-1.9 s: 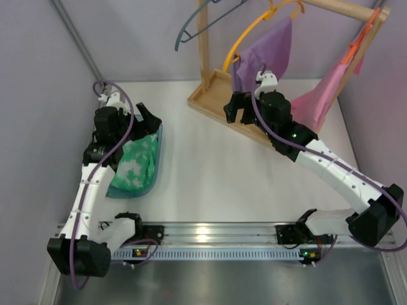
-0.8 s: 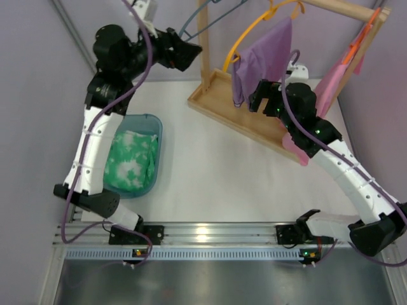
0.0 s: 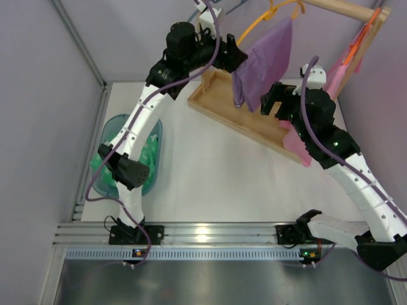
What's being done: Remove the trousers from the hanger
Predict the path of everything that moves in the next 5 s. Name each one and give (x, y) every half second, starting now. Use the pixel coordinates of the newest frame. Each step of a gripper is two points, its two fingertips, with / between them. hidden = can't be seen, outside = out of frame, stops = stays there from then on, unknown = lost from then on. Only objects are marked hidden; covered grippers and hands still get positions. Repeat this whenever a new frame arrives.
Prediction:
purple trousers: (262, 62) (262, 62) (265, 60) (269, 58) (269, 58) (263, 57) (260, 53) (255, 55) (244, 69) (216, 85) (201, 96)
yellow hanger: (264, 30) (264, 30) (266, 29) (268, 28) (267, 26) (261, 23) (257, 18) (251, 18) (241, 33) (210, 47) (195, 56)
robot's left gripper: (230, 46)/(247, 55) (231, 44)/(247, 52) (236, 38)/(251, 46) (245, 42)/(253, 46) (249, 42)/(251, 44) (245, 40)/(248, 41) (243, 35)/(245, 36) (234, 34)/(236, 36) (223, 50)/(225, 52) (192, 69)/(194, 70) (180, 81)/(183, 81)
robot's right gripper: (263, 96)/(288, 99) (263, 97)/(289, 99) (262, 98)/(288, 99) (264, 98)/(290, 98) (265, 99)/(292, 100) (269, 98)/(296, 100) (271, 96)/(298, 100) (274, 95)/(301, 100) (267, 98)/(293, 101) (229, 118)/(252, 106) (189, 127)/(213, 110)

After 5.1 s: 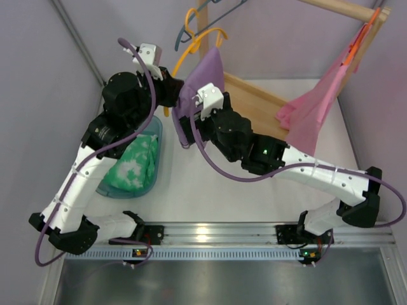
purple trousers: (199, 99) (195, 96) (193, 97) (187, 98) (190, 97) (191, 95) (195, 96) (201, 102) (208, 103) (206, 101) (206, 97)
yellow hanger: (193, 58) (189, 57) (185, 58) (179, 58) (179, 59) (179, 55) (180, 56) (189, 63) (194, 65) (191, 66) (187, 67)
robot's left gripper: (179, 81)/(182, 81) (175, 81)/(178, 82) (172, 83)/(175, 84) (166, 82)/(169, 82) (167, 83)/(170, 84) (166, 81)/(169, 81) (166, 80)/(169, 81) (173, 87)/(176, 87) (179, 91)/(182, 91) (177, 93)/(179, 92) (176, 96)/(178, 96)
robot's right gripper: (183, 122)/(209, 106) (185, 115)/(208, 104) (172, 124)/(196, 108) (172, 118)/(196, 104) (182, 124)/(198, 114) (193, 114)/(193, 114) (204, 102)/(204, 102) (210, 87)/(210, 87) (205, 76)/(205, 76) (199, 67)/(199, 67) (197, 57)/(197, 57)

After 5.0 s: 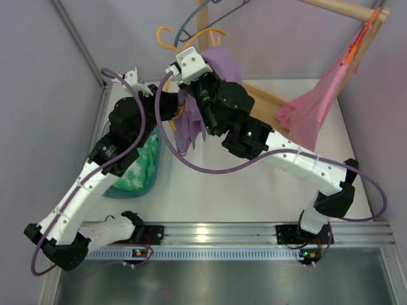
purple trousers: (206, 97) (207, 88) (205, 88) (196, 93) (193, 94) (191, 98) (197, 104) (193, 102) stops
yellow hanger: (187, 67) (183, 65) (181, 67) (179, 67) (182, 62) (182, 59) (188, 58) stops
robot's left gripper: (176, 96)/(178, 95) (175, 96)/(177, 96) (173, 100)/(175, 99) (166, 96)/(169, 96) (171, 86)/(174, 85) (173, 85)/(175, 85) (176, 81)/(179, 81) stops
robot's right gripper: (198, 57)/(198, 57) (193, 46)/(193, 46) (191, 43)/(191, 43) (199, 60)/(199, 60) (212, 87)/(213, 87) (202, 98)/(216, 89) (176, 122)/(199, 101) (174, 117)/(197, 100) (191, 112)/(216, 97) (192, 107)/(216, 93) (189, 116)/(208, 103)

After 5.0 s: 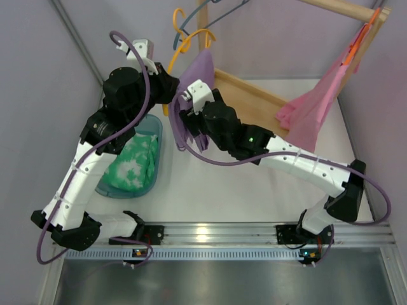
purple trousers: (193, 101) (193, 100) (194, 101) (195, 101) (202, 98) (207, 97) (202, 97) (197, 97) (192, 98) (194, 98) (196, 96)
robot's right gripper: (191, 116)/(208, 104) (198, 112)/(221, 97) (194, 115)/(215, 101) (210, 104)/(210, 104) (223, 90)/(223, 90) (228, 79)/(228, 79) (214, 90)/(220, 87) (186, 100)/(207, 87) (185, 100)/(205, 88) (197, 96)/(200, 95) (208, 88)/(208, 88)

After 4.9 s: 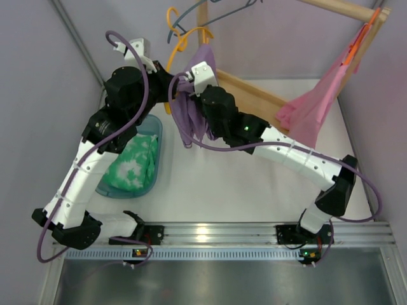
purple trousers: (196, 97) (200, 91) (206, 95) (210, 81) (213, 67) (214, 63) (186, 91) (163, 117) (152, 129) (148, 134) (149, 159)
yellow hanger: (184, 55) (185, 52) (196, 69) (189, 84) (182, 100) (165, 109) (108, 83) (73, 68) (70, 67) (61, 65) (65, 65)
robot's left gripper: (173, 78)/(176, 78) (171, 75)/(173, 75) (183, 87)/(186, 87) (182, 98)/(185, 98) (170, 108)/(172, 108) (162, 131)/(165, 130) (118, 110)/(121, 109) (88, 97)/(91, 95) (84, 98)/(87, 96) (75, 95)/(79, 93) (81, 96)/(84, 95)
robot's right gripper: (206, 90)/(206, 90) (215, 82)/(215, 82) (223, 53)/(223, 53) (231, 29)/(231, 29) (219, 26)/(219, 26) outside (184, 35)/(184, 35) (144, 73)/(144, 73) (131, 77)/(131, 77) (120, 99)/(120, 99) (125, 122)/(125, 122)

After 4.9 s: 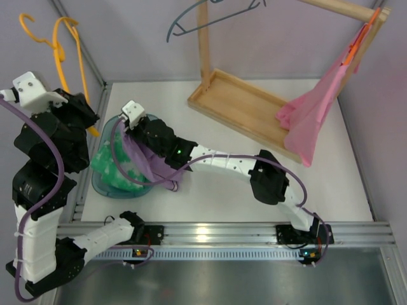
purple trousers: (149, 158) (147, 165) stops
yellow hanger: (64, 65) (67, 64) (69, 58) (88, 54) (93, 53) (90, 53) (91, 55) (95, 54) (101, 51) (101, 50) (102, 47)
robot's left gripper: (79, 96)/(82, 94) (81, 95)/(85, 94) (83, 90)/(86, 89) (100, 82)/(104, 80) (103, 82)/(106, 80) (100, 83)/(103, 82) (100, 85)/(103, 84) (104, 83)/(108, 82) (108, 80)/(111, 79) (108, 79)/(112, 78) (109, 77)/(113, 76)
robot's right gripper: (125, 119)/(125, 119) (122, 139)/(122, 139) (116, 174)/(125, 153) (134, 145)/(149, 124) (145, 141)/(163, 132) (134, 139)/(154, 136) (138, 149)/(156, 145) (150, 147)/(150, 147) (152, 145)/(163, 139) (161, 146)/(181, 139) (164, 148)/(181, 148)

